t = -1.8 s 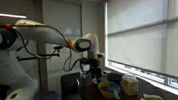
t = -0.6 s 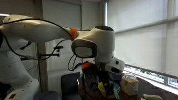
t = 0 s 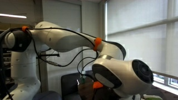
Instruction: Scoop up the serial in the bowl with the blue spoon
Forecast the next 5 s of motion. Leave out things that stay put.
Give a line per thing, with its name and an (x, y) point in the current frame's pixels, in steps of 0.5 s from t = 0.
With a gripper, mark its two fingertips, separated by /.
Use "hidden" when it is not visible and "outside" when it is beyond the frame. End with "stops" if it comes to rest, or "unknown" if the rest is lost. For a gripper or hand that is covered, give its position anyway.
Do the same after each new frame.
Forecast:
gripper: outside/(104, 90) outside/(108, 94) outside/(114, 87) outside/(115, 87) outside/(115, 88) (118, 99)/(116, 86) (117, 99)/(115, 86) (117, 98)/(115, 86) (117, 96)/(115, 87) (116, 94)/(115, 89) (116, 91)/(116, 89)

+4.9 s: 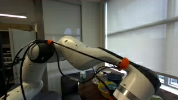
large light blue scoop: (114, 89) (115, 89) (114, 89) (112, 89) (111, 89) (110, 89) (110, 90) (110, 90) (110, 90) (110, 89) (110, 85)
gripper: (116, 91)/(116, 89) (116, 87)/(116, 85) (113, 85)/(112, 84) (114, 91)/(114, 89) (117, 97)/(116, 87) (115, 94)/(115, 86) (113, 95)/(112, 87) (114, 94)/(113, 88) (114, 93)/(113, 88) (114, 89)/(113, 88) (111, 83)/(111, 82)

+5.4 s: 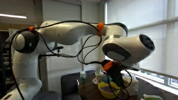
large light blue scoop: (109, 79) (109, 77) (113, 79) (112, 79) (111, 79) (116, 80) (115, 82) (113, 84) (110, 84) (105, 83) (101, 83)
yellow bowl of cereal: (109, 90) (109, 90) (109, 90) (109, 90) (109, 90) (109, 90) (109, 90) (109, 90) (108, 89) (105, 87) (102, 87)
gripper: (109, 74)/(108, 73) (109, 72)/(108, 71) (113, 74)/(112, 73) (114, 70)/(113, 70) (110, 71)/(109, 71) (115, 72)/(114, 72) (110, 72)/(109, 72) (110, 76)/(109, 76) (107, 77)/(106, 77) (104, 76)/(103, 75) (100, 77)/(99, 77)

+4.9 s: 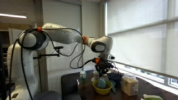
large light blue scoop: (102, 83) (101, 84) (101, 85) (103, 86) hidden hidden hidden (113, 76) (113, 76) (115, 76) (116, 76)
gripper: (101, 77)/(100, 76) (100, 79)/(100, 78) (101, 82)/(101, 81) (102, 83)/(102, 82) (103, 84)/(103, 83) (107, 78)/(106, 77) (110, 67)/(109, 66) (118, 62)/(118, 61) (120, 63)/(120, 62) (119, 70)/(118, 70) (118, 72)/(117, 71)

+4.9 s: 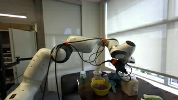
large light blue scoop: (116, 76) (117, 75) (118, 72) (118, 68) (118, 63) (117, 62) (113, 72) (109, 83) (106, 86) (104, 85) (102, 85)
gripper: (118, 72)/(117, 71) (117, 71)/(116, 70) (116, 68)/(115, 68) (115, 64)/(115, 65) (114, 61)/(114, 61) (114, 56)/(113, 56) (112, 66)/(111, 65) (107, 72)/(106, 71) (106, 75)/(105, 74) (106, 80)/(105, 79) (108, 86)/(106, 79)

